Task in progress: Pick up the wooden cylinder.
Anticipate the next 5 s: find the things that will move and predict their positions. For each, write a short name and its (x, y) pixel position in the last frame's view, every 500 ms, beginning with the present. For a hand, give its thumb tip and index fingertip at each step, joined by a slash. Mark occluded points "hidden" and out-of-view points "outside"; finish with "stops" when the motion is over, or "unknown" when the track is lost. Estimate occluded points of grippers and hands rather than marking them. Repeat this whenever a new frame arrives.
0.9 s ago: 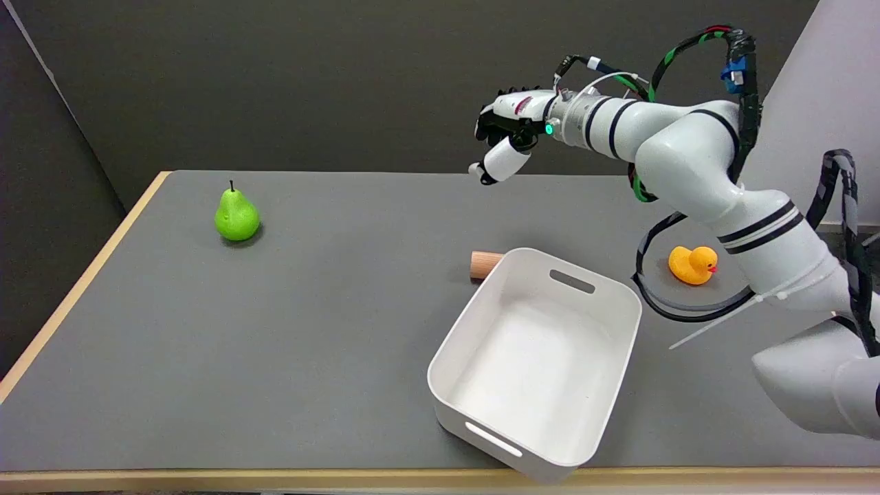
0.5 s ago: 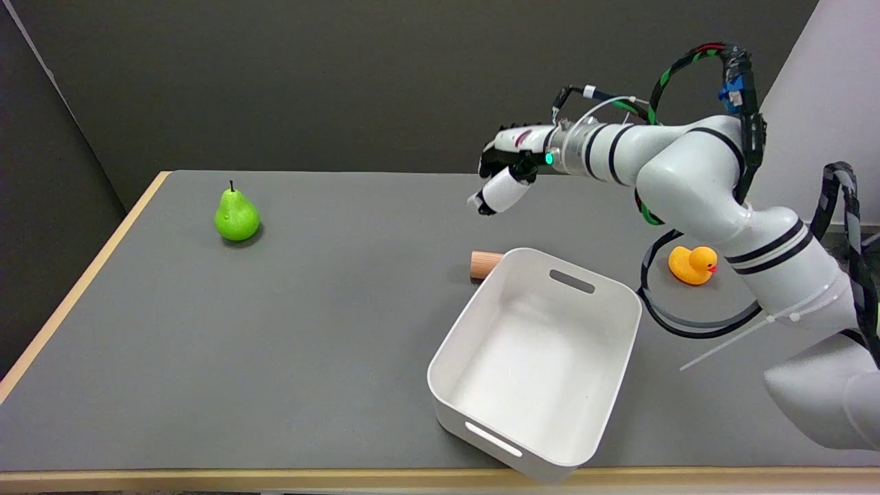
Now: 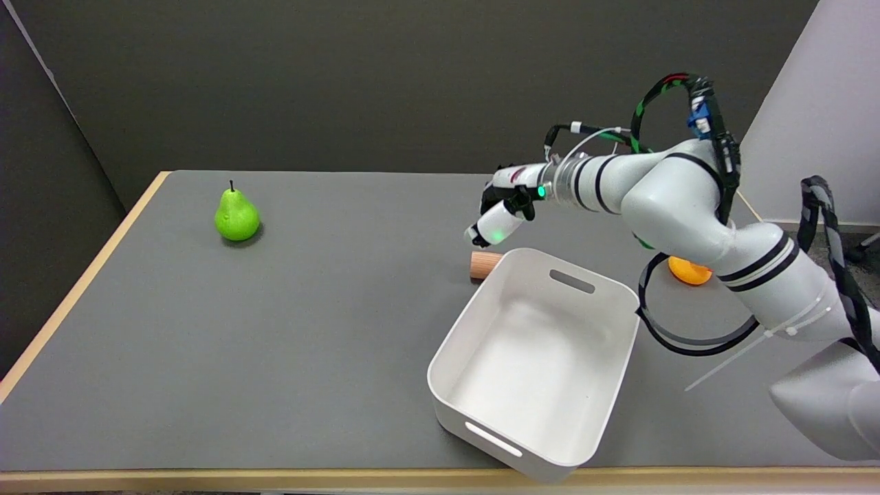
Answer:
white five-fingered robot hand: (469, 237)/(485, 208) (478, 260)/(499, 232) (478, 265)/(497, 238) (478, 274)/(496, 244) (473, 282)/(491, 249) (471, 277)/(483, 245) (469, 275)/(479, 244) (475, 280)/(486, 249) (475, 284)/(487, 254) (468, 292)/(480, 258) (471, 298)/(475, 261)

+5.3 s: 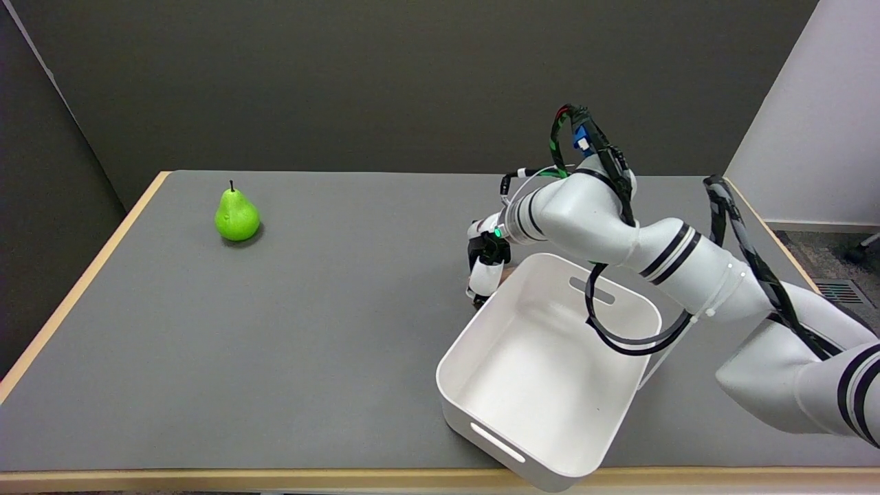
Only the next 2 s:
white five-fingered robot hand: (474, 301)/(473, 263) (481, 305)/(473, 265) (482, 306)/(472, 269) (485, 309)/(471, 272) (488, 312)/(470, 274)

